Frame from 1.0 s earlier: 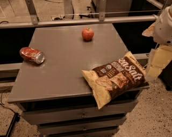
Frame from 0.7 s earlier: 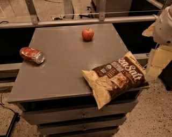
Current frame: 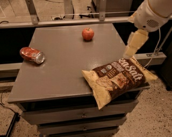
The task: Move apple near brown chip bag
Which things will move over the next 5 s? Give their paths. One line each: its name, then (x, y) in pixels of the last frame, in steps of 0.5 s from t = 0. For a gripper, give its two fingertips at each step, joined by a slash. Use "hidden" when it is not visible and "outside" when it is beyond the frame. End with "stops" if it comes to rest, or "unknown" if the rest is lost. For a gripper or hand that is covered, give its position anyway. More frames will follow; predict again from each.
red apple: (88, 34) (88, 34) (88, 34) (88, 34) (88, 34) (88, 34) (88, 34) (89, 33) (92, 33) (93, 35) (95, 40)
robot gripper: (127, 57)/(126, 51) (106, 42)/(107, 37) (88, 35)/(89, 30) (80, 36)/(82, 31) (78, 37)/(80, 32) (80, 38)/(81, 33) (81, 40)/(82, 33) (84, 37)/(85, 32) (87, 37)/(88, 32) (88, 40)/(89, 35) (90, 46)/(92, 40)

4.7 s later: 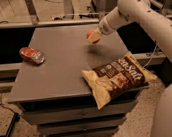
red apple: (94, 37) (96, 42) (98, 48) (98, 53) (98, 56) (99, 57) (99, 58) (99, 59) (99, 60) stops
robot gripper: (88, 42)/(90, 36) (91, 48)/(93, 41) (93, 55)/(94, 48) (93, 60)/(94, 53) (93, 63)/(94, 55) (93, 65)/(94, 57) (96, 65)/(97, 58) (101, 64)/(102, 59) (106, 64)/(106, 60) (122, 52)/(122, 49) (133, 40)/(133, 37)

